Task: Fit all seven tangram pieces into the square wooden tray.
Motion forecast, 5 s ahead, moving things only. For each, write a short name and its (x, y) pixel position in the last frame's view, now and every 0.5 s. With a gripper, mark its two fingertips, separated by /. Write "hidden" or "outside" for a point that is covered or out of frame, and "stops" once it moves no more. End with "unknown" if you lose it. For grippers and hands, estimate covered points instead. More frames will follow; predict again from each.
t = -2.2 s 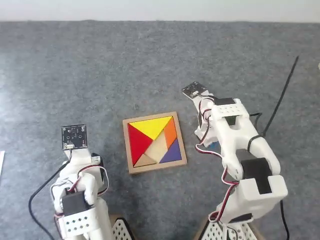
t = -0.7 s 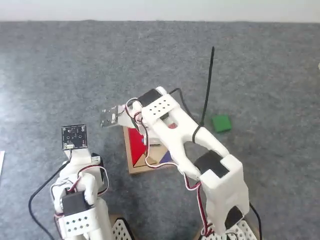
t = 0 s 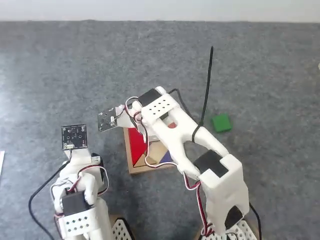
small blue triangle: (153, 137) (149, 130) (151, 131) (153, 133) (156, 135) (159, 141) (160, 145) stops
right gripper: (154, 142)/(153, 131) (147, 135)/(151, 125) (147, 134)/(153, 125) (149, 136)/(156, 127) (152, 137)/(159, 130) (154, 142)/(160, 133) (164, 135)/(168, 126) (165, 152)/(167, 144) (165, 156)/(167, 149) (166, 154)/(168, 148) (167, 152)/(169, 145)

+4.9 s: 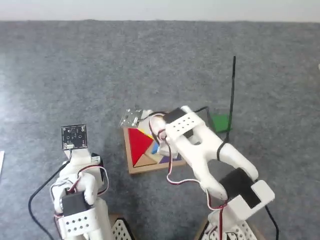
small blue triangle: (159, 146) (160, 145) (161, 145) (158, 147) hidden hidden (158, 147) hidden hidden (161, 140) (161, 140)
right gripper: (166, 154)/(168, 147) (170, 145)/(172, 139) (172, 140)/(175, 134) (167, 143)/(169, 137) (159, 157)/(161, 152) (159, 158)/(161, 153) (165, 151)/(167, 146) (163, 150)/(166, 145) (173, 148)/(176, 143) (201, 143)/(206, 138) (211, 130)/(222, 124)

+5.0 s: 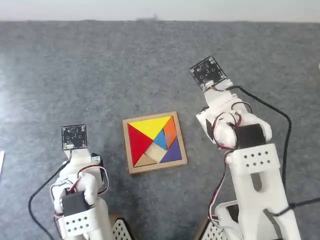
right gripper: (211, 130)/(222, 124) (213, 130)/(227, 123) (208, 137)/(227, 127) (211, 133)/(230, 124) (210, 131)/(229, 120) (210, 128)/(229, 119) (208, 129)/(226, 120) (205, 130)/(224, 122) (203, 129)/(222, 122) (202, 127)/(221, 119) (200, 129)/(218, 121)

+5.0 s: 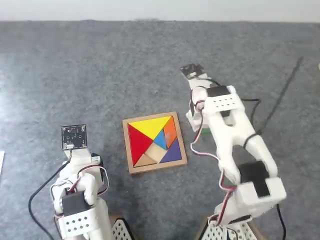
green square piece: (209, 126) (206, 127) (205, 127) (207, 125) (211, 119) hidden hidden hidden (157, 151) stops
right gripper: (200, 129)/(218, 121) (195, 131)/(214, 122) (194, 130)/(214, 122) (198, 127)/(216, 121) (201, 120)/(219, 113) (192, 115)/(210, 106) (176, 131)/(191, 121) (161, 147)/(173, 136) (151, 157)/(162, 145) (151, 158)/(163, 145) (169, 157)/(182, 146)

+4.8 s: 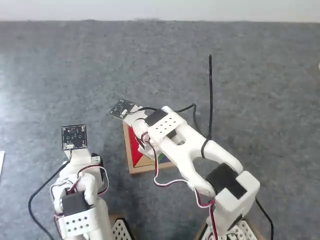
right gripper: (154, 158)/(166, 145) (192, 156)/(206, 148) (230, 153)/(246, 150) (240, 174)/(249, 174) (240, 176)/(246, 176) stops

